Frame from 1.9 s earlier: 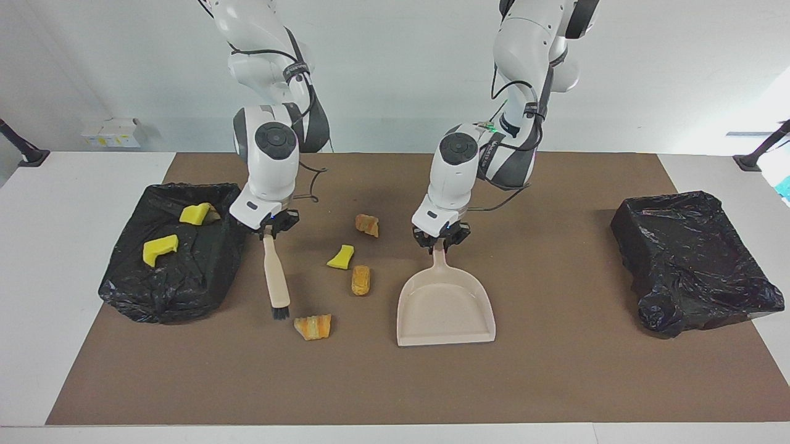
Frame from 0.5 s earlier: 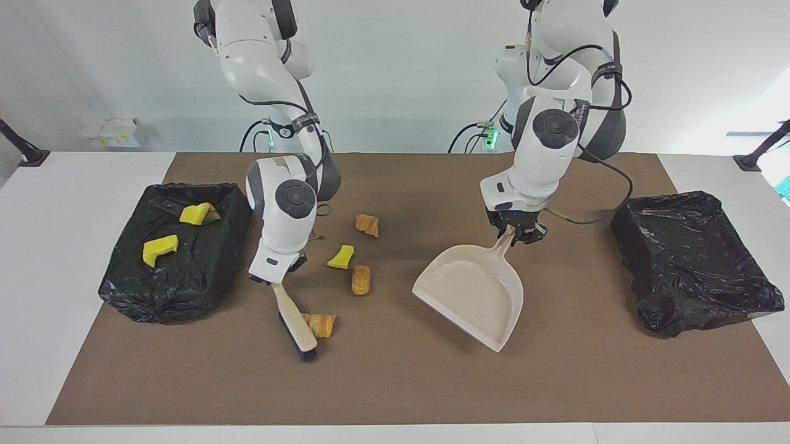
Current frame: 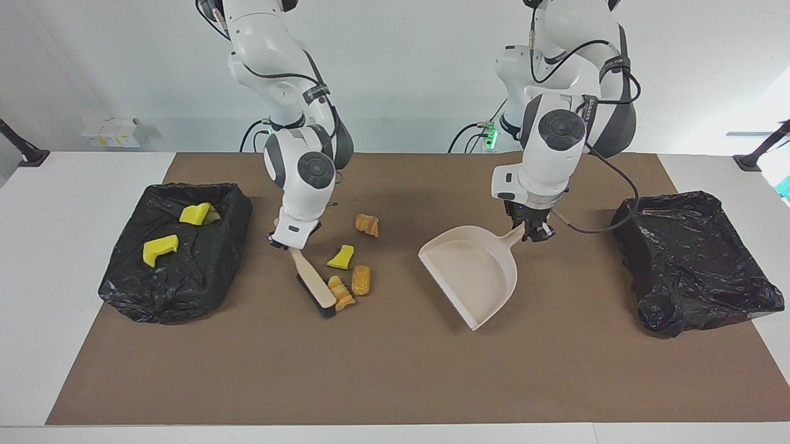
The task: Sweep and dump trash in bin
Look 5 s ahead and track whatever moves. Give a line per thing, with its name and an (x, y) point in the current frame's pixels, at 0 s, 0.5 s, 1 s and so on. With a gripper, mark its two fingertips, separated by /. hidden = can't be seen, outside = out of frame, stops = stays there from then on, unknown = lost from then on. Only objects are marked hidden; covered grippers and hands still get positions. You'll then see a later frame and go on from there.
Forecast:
beige hand brush: (312, 280) (344, 249) (315, 252) (306, 244) (321, 237) (352, 241) (398, 241) (431, 236) (412, 225) (376, 211) (351, 200)
beige dustpan: (473, 271) (470, 255) (472, 250) (469, 251) (464, 249) stops
yellow sponge scrap: (341, 257) (355, 241) (355, 243) (355, 243) (355, 243) (367, 243) (412, 242) (446, 239) stops
golden brown nugget: (360, 280) (386, 254) (386, 254) (386, 254) (386, 254) (391, 255) (435, 263) (468, 261) (475, 259) stops
striped orange bread piece: (339, 292) (374, 265) (373, 265) (373, 265) (373, 265) (378, 267) (411, 269) (444, 268) (452, 268) stops
robot's right gripper: (286, 248)/(294, 244) (317, 225)/(324, 221) (296, 216)/(305, 213) (300, 210)/(309, 209) (318, 204)/(327, 204) (349, 210)/(358, 209) (398, 208)/(406, 208) (434, 203)/(443, 202) (420, 194)/(429, 194) (378, 172)/(387, 173) (355, 159)/(363, 161)

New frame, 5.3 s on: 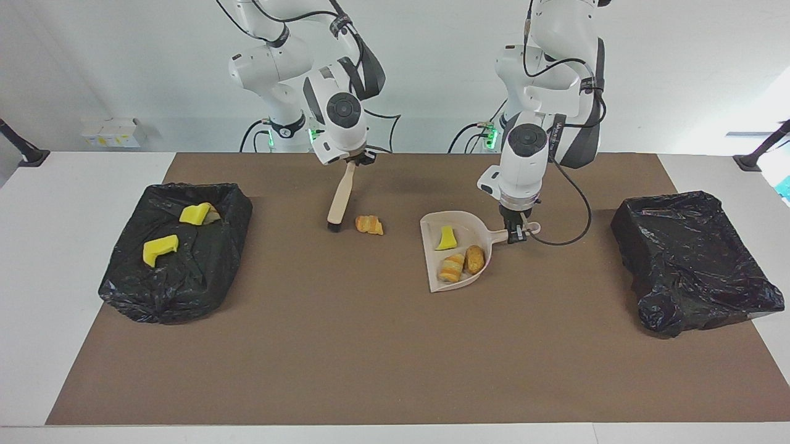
beige hand brush: (341, 197) (362, 205) (393, 217) (425, 214) (426, 209) (413, 197) (421, 192) (427, 187) stops
beige dustpan: (460, 249) (460, 249) (460, 249) (460, 249) (463, 249) (479, 252) (509, 258) (548, 260) (615, 247) (682, 239) (734, 235)
small brown croissant piece: (369, 224) (374, 226) (411, 231) (438, 232) (442, 231) (453, 234) (480, 240) (516, 242) (577, 228) (639, 220) (687, 216)
yellow sponge scrap: (447, 239) (447, 239) (447, 239) (448, 239) (451, 240) (466, 242) (496, 248) (535, 250) (599, 237) (664, 227) (716, 223)
golden brown nugget: (474, 259) (474, 259) (474, 259) (474, 259) (477, 260) (494, 263) (526, 270) (568, 271) (639, 257) (710, 246) (766, 240)
striped orange bread piece: (451, 268) (451, 268) (451, 268) (451, 268) (453, 268) (469, 271) (501, 278) (544, 281) (615, 268) (687, 259) (741, 253)
robot's left gripper: (510, 234)/(513, 243) (510, 235)/(513, 244) (510, 235)/(513, 244) (510, 235)/(513, 244) (512, 236)/(515, 245) (531, 239)/(534, 248) (558, 244)/(562, 253) (598, 246)/(604, 256) (665, 229)/(673, 239) (743, 210)/(754, 219) outside
robot's right gripper: (350, 162)/(358, 164) (371, 174)/(379, 176) (395, 184)/(404, 185) (434, 181)/(442, 181) (427, 173)/(435, 174) (412, 158)/(421, 158) (417, 150)/(426, 149) (420, 160)/(427, 159) (408, 156)/(435, 155) (396, 155)/(429, 154) (362, 165)/(399, 163)

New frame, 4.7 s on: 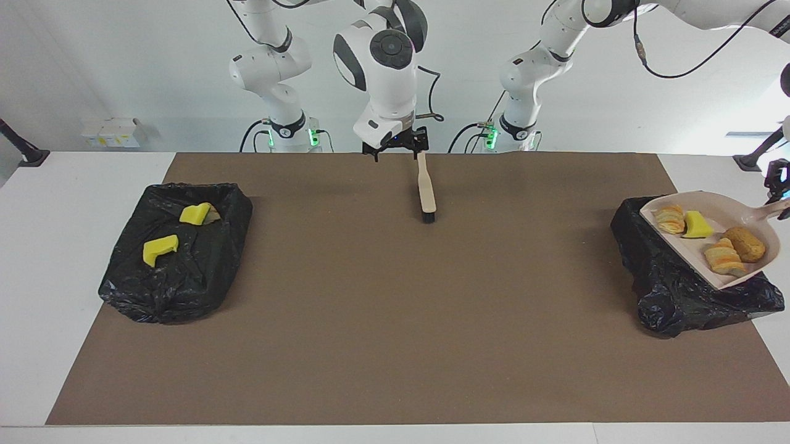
beige dustpan: (715, 237) (747, 237) (759, 240) (759, 240) (757, 239) (740, 243) (676, 258) (631, 269) (549, 277) (491, 284) (456, 295)
small brown croissant piece: (669, 218) (700, 220) (685, 236) (658, 250) stops
yellow sponge scrap: (696, 224) (731, 225) (716, 231) (684, 232) (686, 232) (693, 233) stops
golden brown nugget: (743, 243) (775, 238) (748, 239) (700, 245) (683, 251) stops
striped orange bread piece: (722, 257) (755, 256) (742, 271) (712, 284) stops
robot's left gripper: (771, 206)/(783, 215) outside outside outside outside outside (748, 211)/(760, 220) (631, 234)/(642, 243) (553, 227)/(564, 234) (499, 228)/(511, 233) (461, 240)/(473, 243)
robot's right gripper: (380, 159)/(415, 157) (332, 173)/(371, 170) (249, 187)/(293, 185) (172, 189)/(220, 186) (157, 183)/(204, 184) (169, 163)/(212, 168) (174, 160)/(217, 165) (165, 159)/(208, 165) (159, 151)/(201, 157) stops

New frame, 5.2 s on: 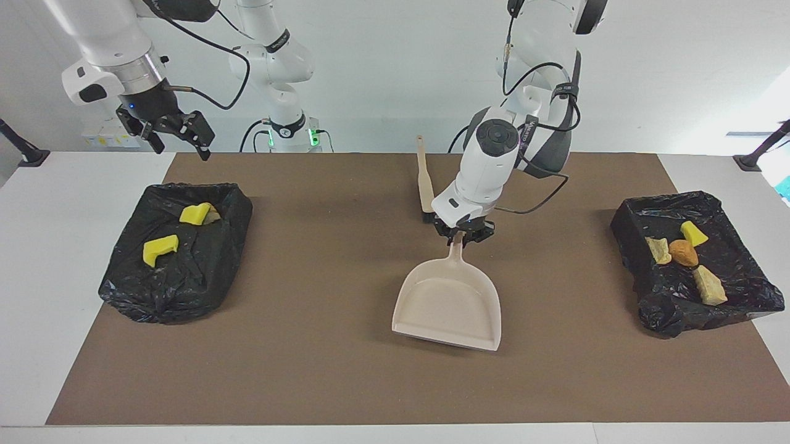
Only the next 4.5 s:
beige dustpan: (448, 302) (443, 308) (433, 314) stops
robot's left gripper: (451, 244)/(463, 246) (434, 256)/(445, 256) (427, 264)/(438, 264) (427, 263)/(439, 264) (430, 257)/(447, 257) (457, 242)/(490, 240) (517, 219)/(555, 218) (561, 169)/(602, 169) (587, 141)/(630, 139) (601, 149)/(645, 147)

